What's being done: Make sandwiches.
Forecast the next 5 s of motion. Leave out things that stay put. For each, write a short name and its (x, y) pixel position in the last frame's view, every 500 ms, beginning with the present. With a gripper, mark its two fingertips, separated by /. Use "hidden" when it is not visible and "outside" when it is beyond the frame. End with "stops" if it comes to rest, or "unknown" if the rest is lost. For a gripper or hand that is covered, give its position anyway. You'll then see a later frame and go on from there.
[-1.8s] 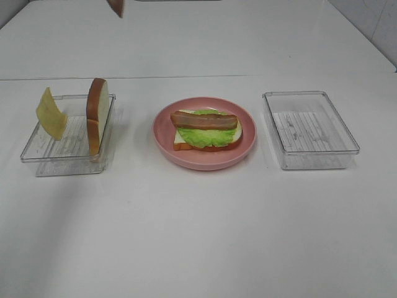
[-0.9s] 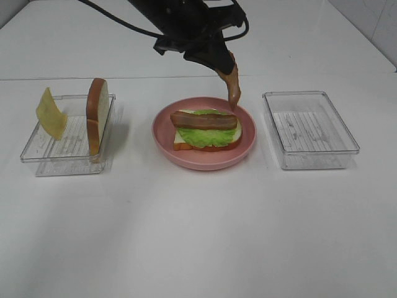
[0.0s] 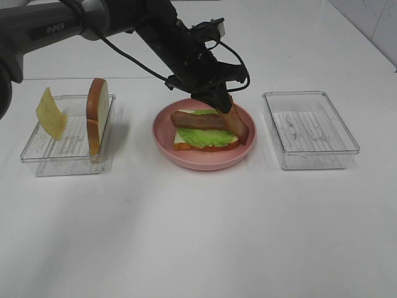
bacon strip: (233, 119) (215, 121) (209, 122) (205, 122) stops
black robot gripper: (226, 112)/(230, 107) (197, 114)/(202, 110) (177, 107)/(205, 112) (156, 88)/(200, 101) (110, 50)/(162, 63) (32, 36)/(90, 42) (2, 68)/(59, 70) (11, 96)/(65, 97) (21, 106)/(65, 107) (28, 107)/(60, 107) (34, 108)/(56, 108)

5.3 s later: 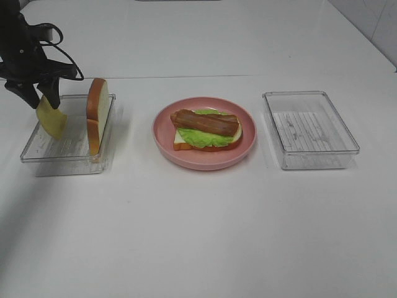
yellow cheese slice: (51, 115) (51, 115) (44, 84) (47, 16) (138, 3) (202, 52) (221, 99) (220, 114) (214, 117) (208, 121) (204, 123)
black robot gripper: (35, 109)/(55, 109) (45, 109)/(48, 110) (35, 78)/(39, 79) outside outside (195, 48)/(200, 44) (218, 96)/(221, 91) (214, 110)/(218, 105) (187, 86)/(208, 85) (158, 58)/(199, 60) (113, 27)/(168, 30)

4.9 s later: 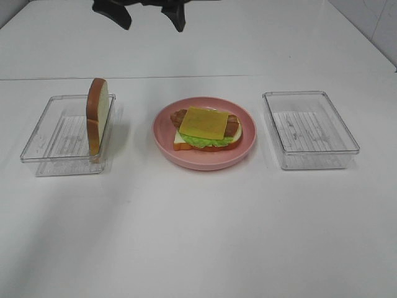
white bread slice: (97, 116) (97, 116) (97, 116) (97, 116) (91, 120) (88, 120) (90, 91) (123, 53) (181, 61) (199, 81) (217, 101)
black robot gripper: (127, 30)/(181, 32) (67, 26)/(128, 33) (59, 71)/(118, 79) (69, 114)/(123, 123) (78, 113)/(96, 120) (75, 112)/(91, 119) (76, 83)/(92, 90) (107, 46)/(124, 51) (164, 59)/(180, 59) (183, 79)/(198, 79) (202, 100)/(216, 99)

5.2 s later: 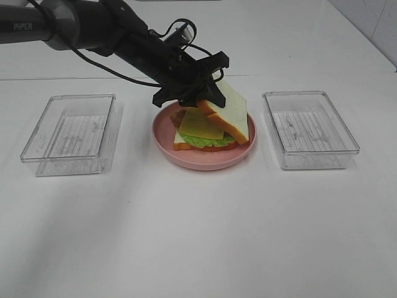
white bread slice: (224, 109) (218, 115) (213, 120) stops
black robot gripper: (210, 108)/(223, 107) (181, 105)/(208, 103) (152, 101)/(194, 99) (107, 59)/(157, 62) outside outside outside outside outside outside outside

